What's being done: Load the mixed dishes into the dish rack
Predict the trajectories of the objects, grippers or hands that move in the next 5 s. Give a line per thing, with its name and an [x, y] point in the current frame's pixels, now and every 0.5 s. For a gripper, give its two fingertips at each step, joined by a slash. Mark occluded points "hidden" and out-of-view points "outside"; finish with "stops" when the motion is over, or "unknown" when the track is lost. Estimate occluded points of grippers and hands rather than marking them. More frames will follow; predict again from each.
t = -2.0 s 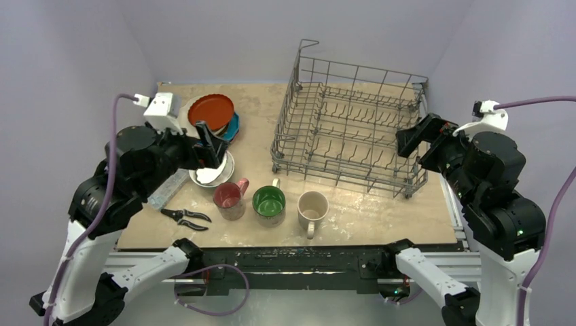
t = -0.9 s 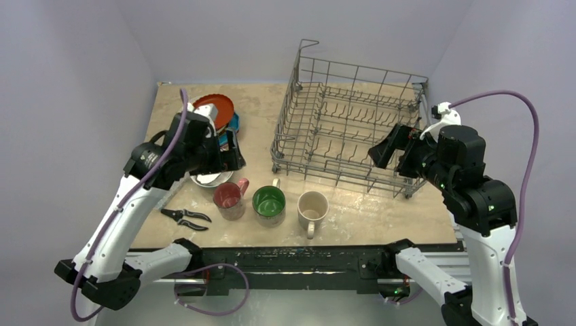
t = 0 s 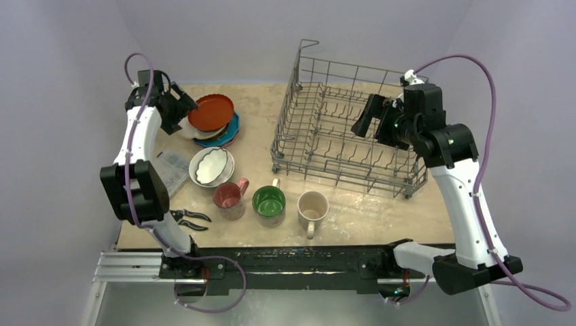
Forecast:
red-orange plate: [211, 112] [211, 112] [211, 112] [207, 90] [250, 74] [317, 119] [338, 140] [336, 141] [362, 103] [398, 94] [413, 102]
left gripper: [196, 107]/[174, 84] [199, 109]/[183, 86] [199, 118]/[191, 106] [188, 100]/[184, 94] [226, 86]/[224, 83] [289, 121]/[288, 118] [308, 137]/[307, 132] [310, 139]/[305, 126] [277, 129]/[271, 102] [246, 146]/[251, 109] [238, 144]/[247, 107]
right gripper: [360, 136]/[353, 129] [358, 124]/[353, 118] [356, 116]/[350, 111] [359, 120]/[353, 114] [365, 132]/[353, 123] [372, 155]/[351, 138] [365, 156]/[352, 145] [358, 151]/[353, 146] [375, 109]/[371, 106] [396, 92]/[391, 90] [409, 93]/[404, 92]

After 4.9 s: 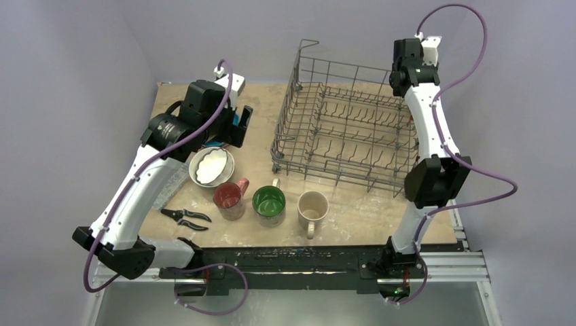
left gripper: [239, 145]/[248, 107] [230, 140]/[239, 102] [227, 140]/[236, 102] [227, 144]/[233, 107] [227, 150]/[230, 112] [233, 151]/[227, 114] [236, 165]/[223, 130] [236, 156]/[214, 158] [229, 157]/[222, 158] [228, 156]/[223, 156] [225, 154]/[222, 154]
right gripper: [408, 94]/[403, 92] [416, 92]/[411, 90] [414, 95]/[410, 94] [421, 95]/[407, 92] [428, 97]/[405, 91] [396, 117]/[375, 109] [375, 169]/[356, 152] [373, 165]/[355, 149] [371, 153]/[356, 139] stops

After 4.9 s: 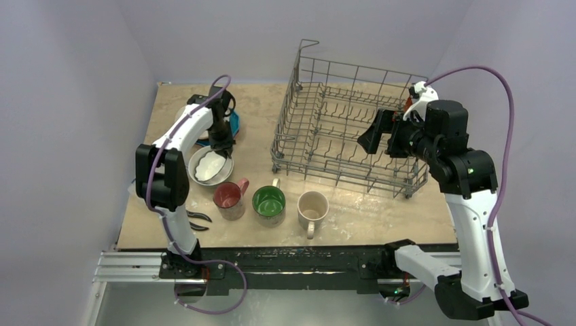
white scalloped bowl: [210, 166] [202, 161] [224, 135] [292, 109] [336, 110] [345, 115] [340, 123] [340, 125] [348, 125] [384, 128] [407, 133]
left gripper: [228, 156]/[224, 156] [218, 148]/[214, 148] [231, 120]/[229, 117] [294, 91]/[294, 87] [340, 90]/[341, 86] [348, 95]/[348, 90] [345, 102]/[348, 96] [336, 109]/[346, 96] [314, 115]/[331, 98] [273, 136]/[261, 107] [250, 148]/[228, 115]
right gripper: [372, 153]/[357, 140] [369, 152]/[355, 140] [355, 152]/[338, 143] [342, 145]/[323, 133] [343, 133]/[329, 118] [342, 135]/[331, 121] [342, 139]/[332, 127] [347, 137]/[335, 127] [357, 134]/[345, 125] [386, 130]/[376, 123] [403, 131]/[394, 126]

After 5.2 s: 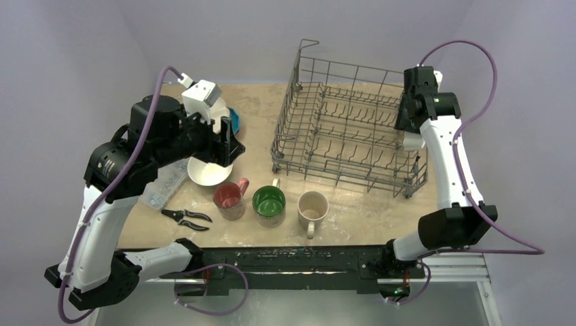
white scalloped bowl: [413, 136] [402, 143] [397, 149] [397, 149] [395, 151] [396, 151] [396, 151] [394, 151] [393, 150] hidden hidden
left gripper: [244, 150]/[226, 118] [248, 146]/[237, 114] [248, 146]/[236, 115] [245, 149]/[235, 118] [244, 149]/[233, 119] [244, 149]/[233, 120] [242, 151]/[230, 120] [241, 154]/[228, 124] [242, 162]/[226, 132] [246, 169]/[227, 137] [250, 173]/[227, 138]
right gripper: [406, 132]/[397, 128] [396, 139]/[385, 136] [391, 145]/[381, 142] [390, 146]/[380, 143] [390, 147]/[379, 144] [391, 148]/[382, 145] [393, 149]/[383, 146] [397, 147]/[377, 143] [394, 139]/[373, 134] [361, 150]/[342, 142] [328, 167]/[312, 157]

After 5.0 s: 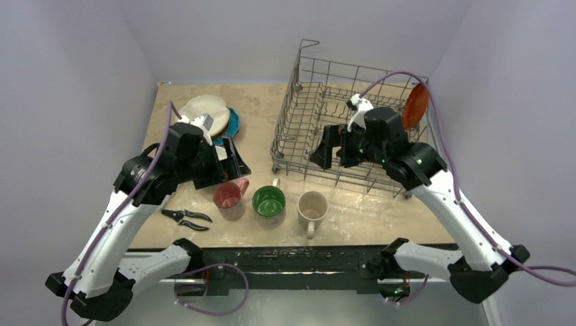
pale green bowl with white interior: [211, 167] [211, 167] [211, 167] [211, 167] [211, 167] [212, 167] [214, 167] [206, 134] [257, 116] [291, 106] [318, 93]
left gripper: [250, 173]/[227, 138] [213, 160]/[191, 127] [208, 165]/[193, 134] [208, 176]/[197, 153] [207, 177]/[200, 161] [204, 177]/[202, 167] [200, 175]/[200, 167] [193, 151]/[192, 143] [243, 131]/[241, 127] [279, 108]/[277, 104] [310, 88]/[307, 82]
right gripper: [326, 168]/[310, 159] [331, 170]/[315, 159] [331, 160]/[318, 146] [331, 157]/[321, 144] [331, 158]/[321, 146] [332, 159]/[322, 147] [333, 160]/[322, 148] [330, 160]/[319, 149] [326, 153]/[307, 142] [324, 134]/[317, 111] [323, 114]/[331, 77]

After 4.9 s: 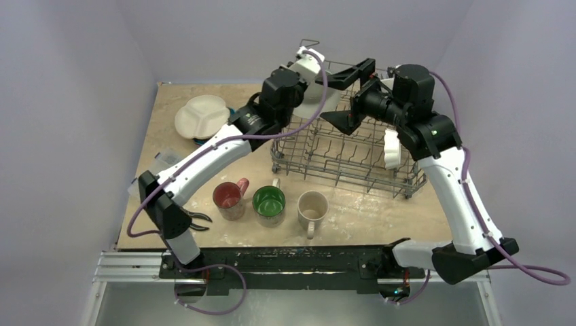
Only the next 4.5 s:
pale green bowl with white interior: [317, 94] [330, 90] [334, 86] [332, 83] [328, 81] [324, 87] [328, 79] [316, 83] [309, 100] [308, 111]
left gripper: [309, 87]/[306, 82] [320, 89]/[317, 83] [324, 88]/[321, 83] [323, 86]/[320, 81] [322, 85]/[319, 80] [318, 84]/[275, 65] [276, 109]/[249, 89] [248, 129]/[217, 109] [246, 133]/[217, 112] [244, 132]/[215, 112]
right gripper: [320, 115]/[328, 79] [343, 102]/[353, 61] [350, 88]/[356, 52] [346, 73]/[344, 51] [340, 62]/[333, 51] [333, 73]/[328, 63] [333, 75]/[324, 63] [317, 84]/[309, 77] [310, 101]/[302, 94] [307, 111]/[301, 105]

